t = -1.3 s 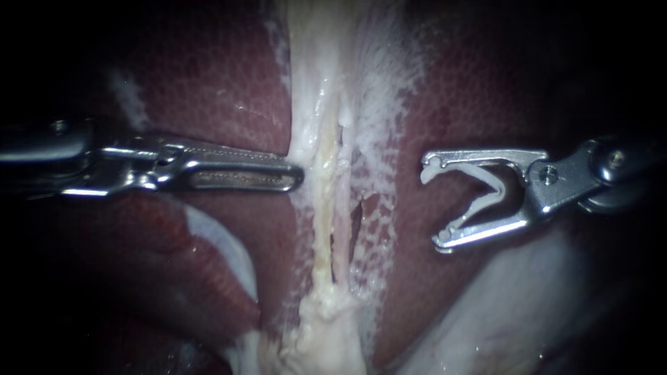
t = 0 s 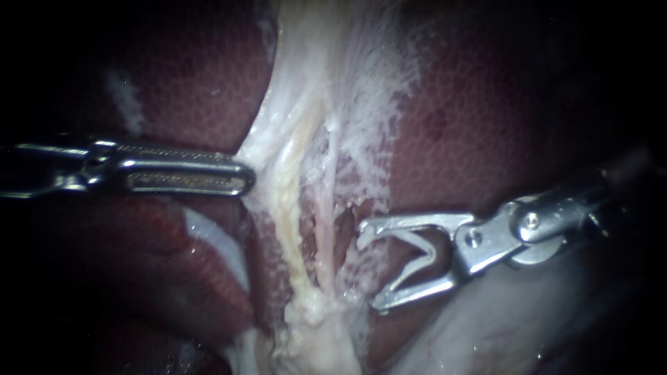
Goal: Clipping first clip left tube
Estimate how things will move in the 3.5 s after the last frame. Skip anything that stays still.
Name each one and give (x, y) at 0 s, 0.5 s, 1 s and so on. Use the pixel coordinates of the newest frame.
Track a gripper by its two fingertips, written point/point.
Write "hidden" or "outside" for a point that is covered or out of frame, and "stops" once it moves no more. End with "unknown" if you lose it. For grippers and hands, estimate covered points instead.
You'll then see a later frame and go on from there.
white surgical clip: (399, 258) (358, 276) (332, 282) (318, 290) (306, 300) (298, 306) stops
right gripper: (360, 225)/(372, 308) (321, 248)/(333, 323) (300, 256)/(305, 328) (289, 264)/(291, 335) (276, 277)/(282, 345) (263, 290)/(273, 346) (260, 298)/(266, 330) (257, 304)/(260, 318)

